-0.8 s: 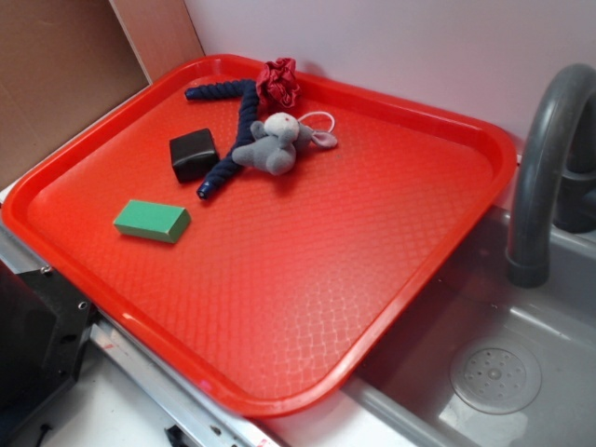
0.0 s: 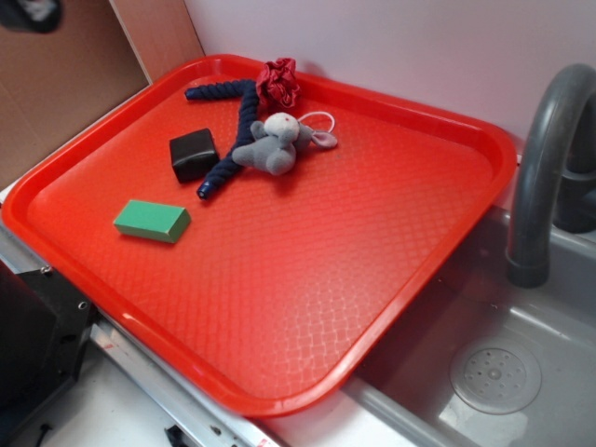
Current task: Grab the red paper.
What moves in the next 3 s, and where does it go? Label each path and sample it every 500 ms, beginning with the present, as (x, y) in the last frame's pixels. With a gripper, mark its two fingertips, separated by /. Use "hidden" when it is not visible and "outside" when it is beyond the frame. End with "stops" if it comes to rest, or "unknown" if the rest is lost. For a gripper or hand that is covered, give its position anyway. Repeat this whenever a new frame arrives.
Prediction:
crumpled red paper: (277, 83) (277, 83) (277, 83) (278, 84) (279, 88) (268, 79) (214, 37)
robot's right gripper: outside/(57, 3) (101, 4)/(169, 4) (198, 29)/(254, 35) (239, 59)/(290, 71) (265, 74)/(310, 88) (274, 77)/(307, 90) (214, 34)/(252, 37)

